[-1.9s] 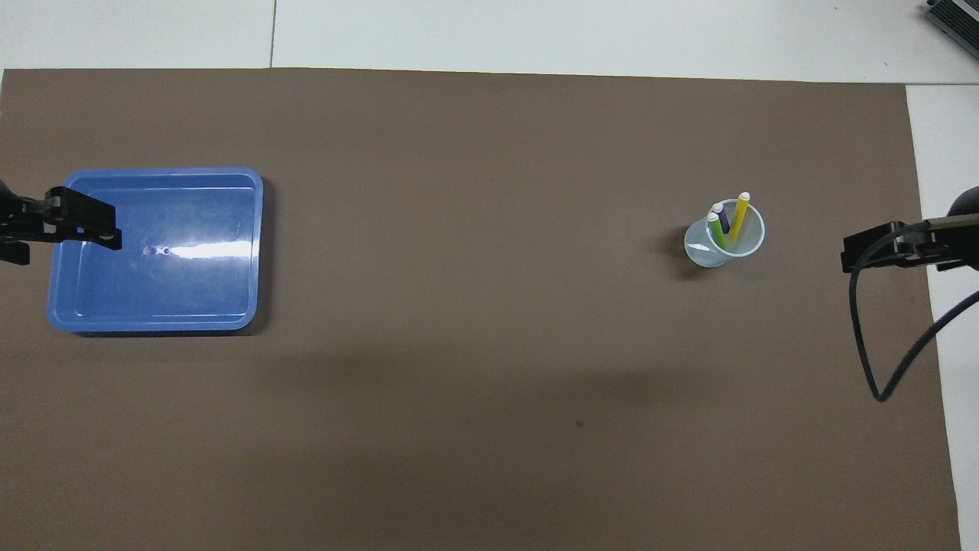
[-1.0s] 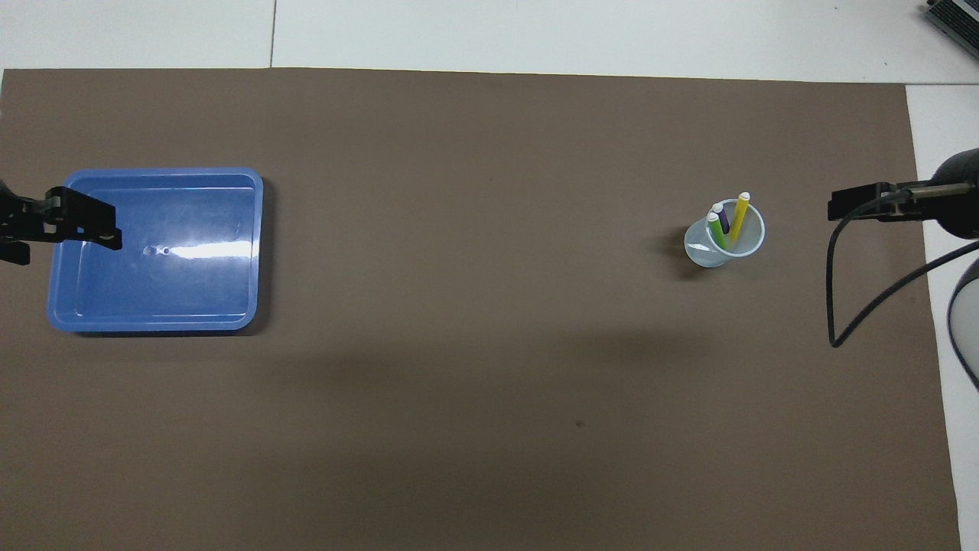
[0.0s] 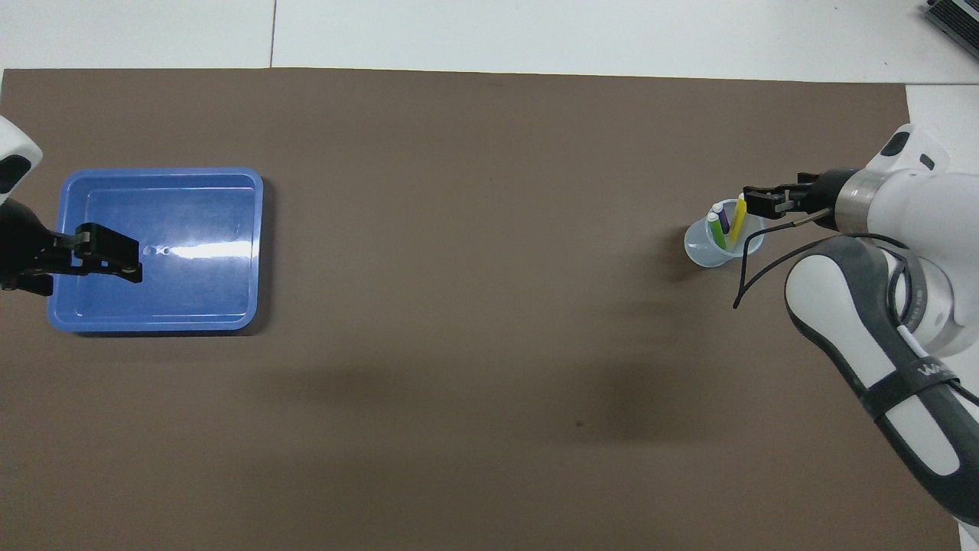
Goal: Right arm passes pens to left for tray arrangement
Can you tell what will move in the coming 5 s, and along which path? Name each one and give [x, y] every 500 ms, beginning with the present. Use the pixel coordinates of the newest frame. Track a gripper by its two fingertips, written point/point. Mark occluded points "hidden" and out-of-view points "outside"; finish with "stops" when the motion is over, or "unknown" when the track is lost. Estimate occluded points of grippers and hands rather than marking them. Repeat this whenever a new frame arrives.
yellow pen: [737, 222] [737, 222] [737, 222] [739, 222] [759, 205] [747, 232] [656, 277] [571, 292] [535, 301] [528, 302] [527, 300]
small translucent pen cap: hidden hidden hidden hidden [753, 227] [732, 267] [645, 319] [565, 335] [529, 344] hidden hidden
robot's left gripper: [132, 272]/[47, 285] [186, 273]/[104, 287] [232, 281]/[159, 302] [284, 279]/[225, 323] [310, 261]/[279, 328] [353, 272]/[340, 345] [412, 278]/[443, 348] [450, 301]/[499, 360] [493, 296]/[540, 349] [500, 293]/[540, 336] [507, 302]/[536, 335]
robot's right gripper: [798, 178]/[748, 191] [775, 176]/[730, 188] [760, 186]/[725, 196] [746, 189]/[736, 192] [770, 162]/[759, 164] [787, 171]/[775, 173] [653, 238]/[641, 239] [570, 254]/[558, 255] [538, 264]/[526, 264] stops

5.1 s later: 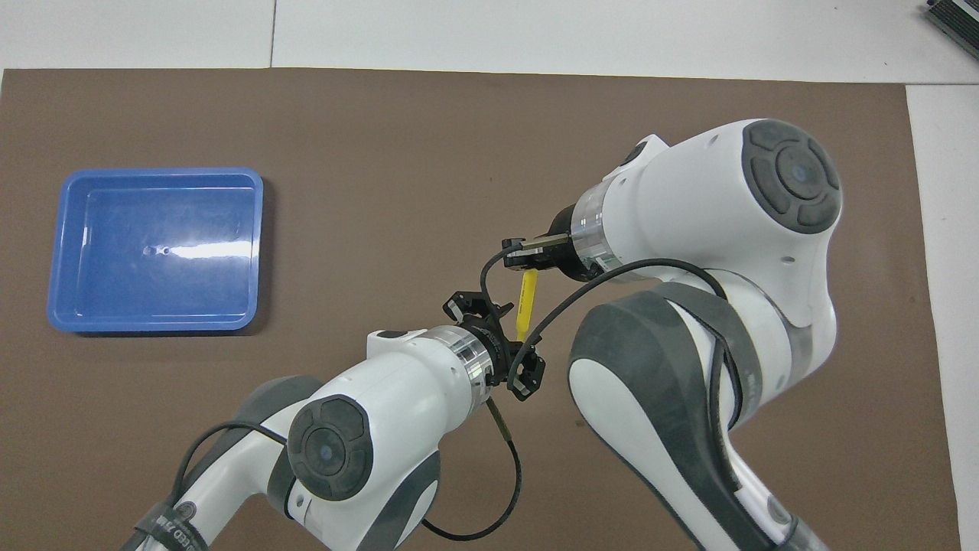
yellow pen: [526, 300] [521, 294] [517, 288] [516, 286] stops
robot's left gripper: [508, 306]/[535, 337] [508, 313]/[534, 342] [504, 312]/[531, 343] [470, 312]/[511, 367] [436, 301]/[480, 356] [404, 279]/[447, 333] [445, 282]/[490, 338] [475, 271]/[519, 322] [491, 270]/[521, 303] [502, 280]/[519, 299] [499, 281]/[511, 295]
robot's right gripper: [533, 259]/[520, 260] [530, 248]/[517, 247] stops

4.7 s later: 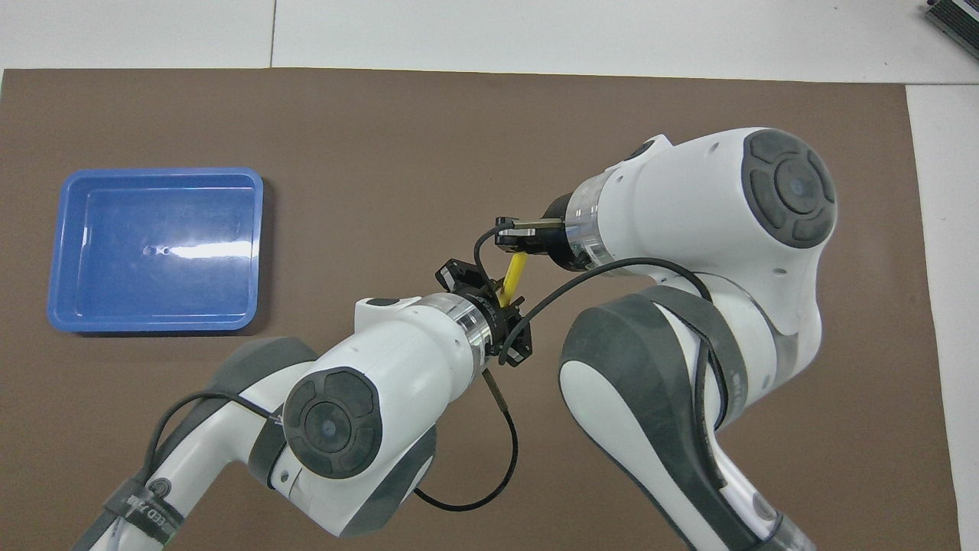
yellow pen: [512, 282] [508, 280] [514, 284] [506, 292] [410, 251] [309, 222] [212, 225] [156, 242] [175, 231] [203, 231] [212, 233]
robot's left gripper: [502, 281]/[516, 298] [499, 280]/[511, 295] [501, 285]/[510, 295] [491, 290]/[498, 301] [420, 255]/[425, 267] [301, 204]/[301, 217] [208, 205]/[203, 216] [157, 224]/[146, 228] [180, 218]/[168, 219] [211, 217]/[201, 217] [218, 222]/[208, 222]
robot's right gripper: [524, 244]/[512, 242] [523, 244]/[511, 243] [553, 242]/[498, 234] [680, 195]/[618, 174] [782, 169]/[723, 172] [764, 165]/[714, 187] [756, 178]/[718, 196] [746, 185]/[709, 204] [746, 191]/[711, 211] [740, 194]/[719, 206] [734, 196]/[725, 201]

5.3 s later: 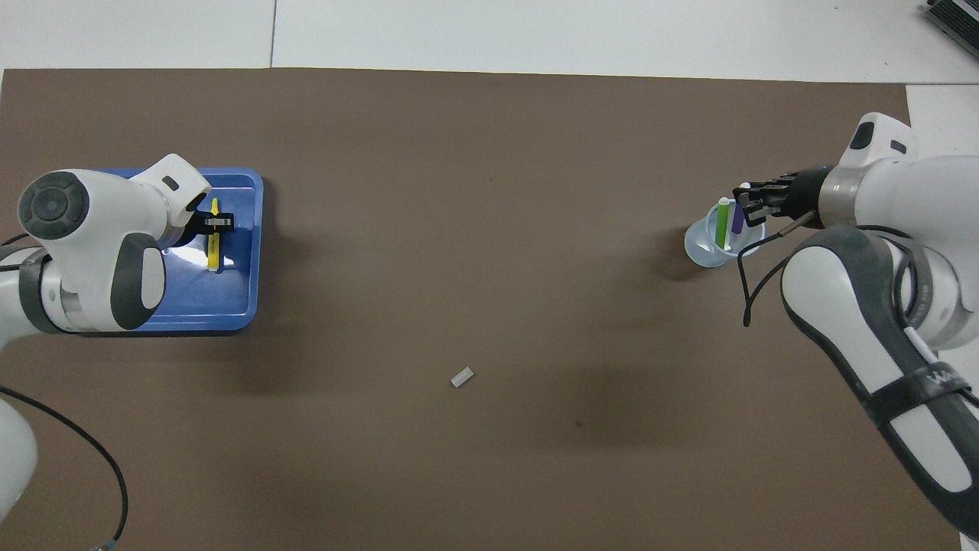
purple pen: [737, 219] [765, 217] [683, 240] [625, 254] [569, 266] [547, 271] [544, 268] [540, 266] [539, 265] [510, 271] [354, 235]
robot's left gripper: [224, 223]/[204, 224] [235, 232]/[181, 233] [235, 228]/[174, 242] [345, 249]/[307, 301] [434, 262]/[436, 328] [506, 272]/[542, 331] [501, 264]/[526, 297] [514, 277]/[521, 287] [511, 274]/[518, 284] [476, 273]/[480, 285] [323, 217]/[322, 229]
robot's right gripper: [747, 188]/[738, 193] [786, 182]/[775, 185] [712, 203]/[702, 199] [636, 227]/[627, 221] [599, 237]/[589, 230] [574, 245]/[564, 239] [574, 244]/[564, 237] [573, 241]/[564, 234] [579, 247]/[558, 232] [641, 237]/[588, 204] [749, 198]/[690, 193]

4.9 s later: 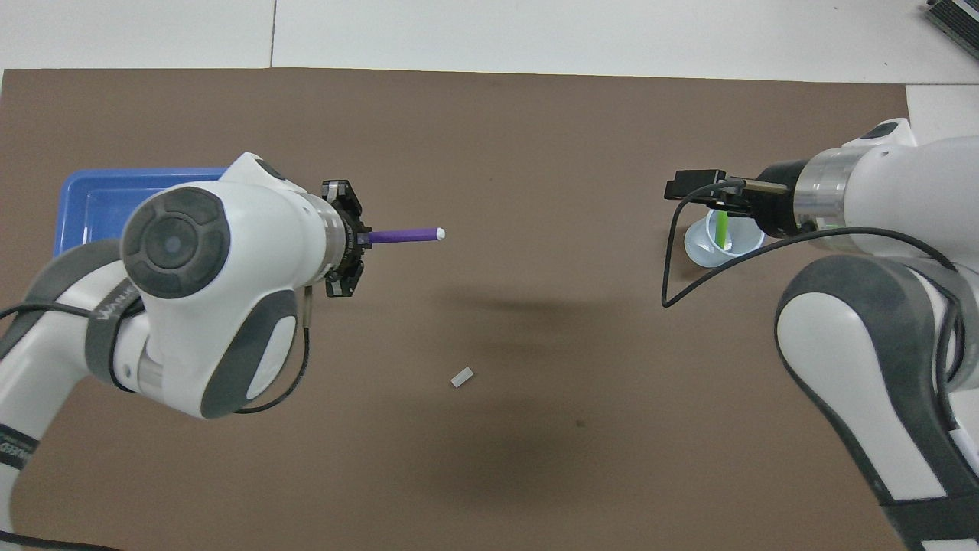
purple pen: [396, 236] [248, 234] [152, 257] [156, 245] [174, 246] [178, 249] [179, 249] [179, 249] hidden hidden hidden
robot's left gripper: [361, 228]/[362, 241] [224, 211]/[219, 221] [147, 221]/[137, 226] [176, 209]/[166, 211] [181, 219]/[171, 219] [182, 223]/[152, 224] [177, 218]/[114, 216] [262, 242]/[201, 235] [295, 260]/[234, 252] [333, 271]/[272, 265] [377, 284]/[315, 281]
robot's right gripper: [728, 206]/[670, 190] [758, 178]/[702, 194] [748, 181]/[712, 198] [736, 186]/[717, 195] [731, 186]/[724, 190] [749, 183]/[749, 183] [766, 184]/[765, 184] [771, 173]/[750, 177] [785, 200]/[735, 197] [765, 212]/[740, 211] [757, 208]/[747, 207]

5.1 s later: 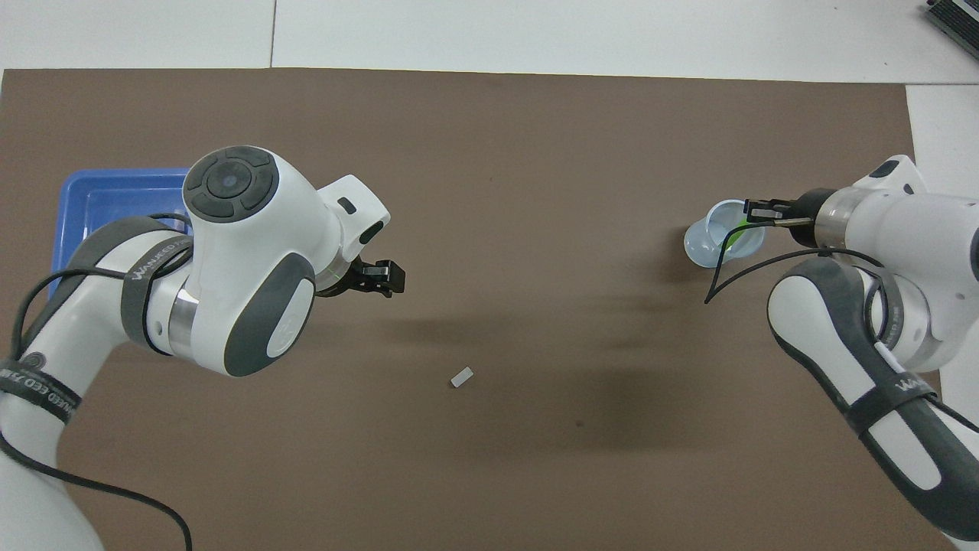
green pen: [739, 233] [762, 210] [662, 243] [581, 275] [578, 274] [576, 274] [568, 270] [557, 263] stops
robot's left gripper: [386, 287]/[325, 285] [454, 304]/[391, 303] [507, 307]/[444, 307] [584, 338]/[517, 342] [584, 305]/[527, 313] [573, 287]/[508, 298] [528, 345]/[459, 352] [448, 252]/[405, 304] [451, 243]/[417, 303] [451, 243]/[417, 303] [452, 237]/[425, 301]
robot's right gripper: [758, 205]/[748, 204] [795, 174]/[783, 173] [694, 206]/[683, 201] [604, 251]/[594, 245] [604, 248]/[594, 242] [604, 249]/[594, 243] [603, 242]/[593, 235] [594, 238]/[585, 230] stops

